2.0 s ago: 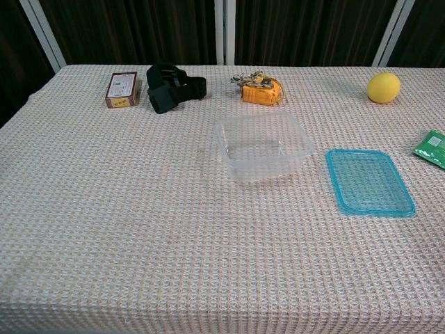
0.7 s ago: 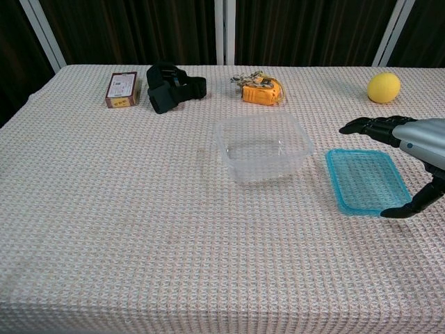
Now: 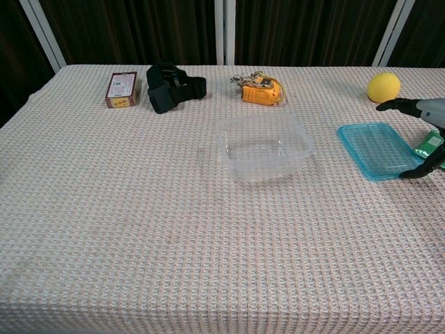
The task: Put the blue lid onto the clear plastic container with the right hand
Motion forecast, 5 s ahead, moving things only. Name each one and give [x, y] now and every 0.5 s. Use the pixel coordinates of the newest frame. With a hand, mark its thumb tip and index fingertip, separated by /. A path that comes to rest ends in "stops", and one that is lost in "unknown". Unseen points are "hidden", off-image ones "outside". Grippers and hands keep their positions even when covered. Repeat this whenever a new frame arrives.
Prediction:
blue plastic lid: [380, 150] [380, 150] [380, 150] [365, 165] [362, 175] [362, 175] [362, 175] [361, 175] [365, 161] [375, 130] [299, 110]
right robot hand: [399, 176]/[377, 109] [424, 129]/[407, 108] [401, 133]/[387, 125] [362, 143]/[344, 133] [345, 175]/[318, 150] [381, 212]/[333, 142] [381, 208]/[337, 144] [364, 203]/[324, 143] [365, 191]/[327, 131] [378, 161]/[338, 102] [301, 142]/[255, 84]

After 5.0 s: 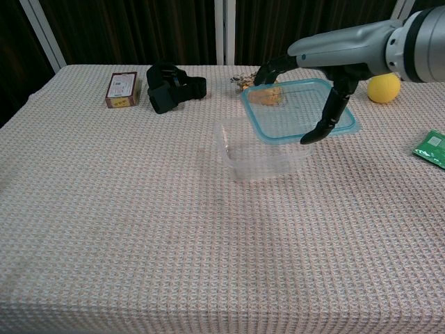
blue plastic lid: [299, 110] [263, 133] [260, 133] [259, 132] [262, 127] [264, 126] [267, 128] [268, 128] [268, 128] [266, 129] [261, 130]
clear plastic container: [264, 146] [264, 146] [262, 145] [260, 142] [262, 137] [264, 135] [266, 137] [267, 137] [267, 137] [265, 138] [261, 138]
right robot hand: [301, 142]/[255, 84] [260, 162]/[223, 110] [257, 162]/[221, 111] [256, 160]/[222, 111] [259, 154]/[225, 106] [262, 153]/[227, 102] [268, 158]/[229, 103] [288, 162]/[249, 106] [331, 177]/[297, 125] [325, 184]/[293, 129] [312, 171]/[278, 115]

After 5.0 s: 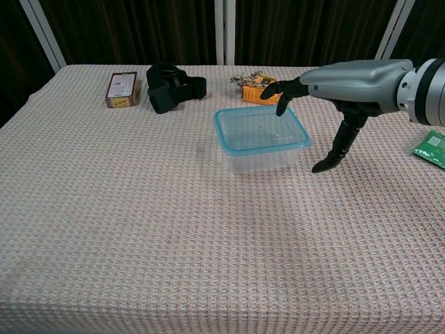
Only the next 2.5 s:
right robot hand: [312, 171]/[278, 115] [271, 199]/[232, 141] [273, 195]/[233, 137] [271, 161]/[240, 106] [264, 169]/[236, 116] [285, 151]/[258, 97]

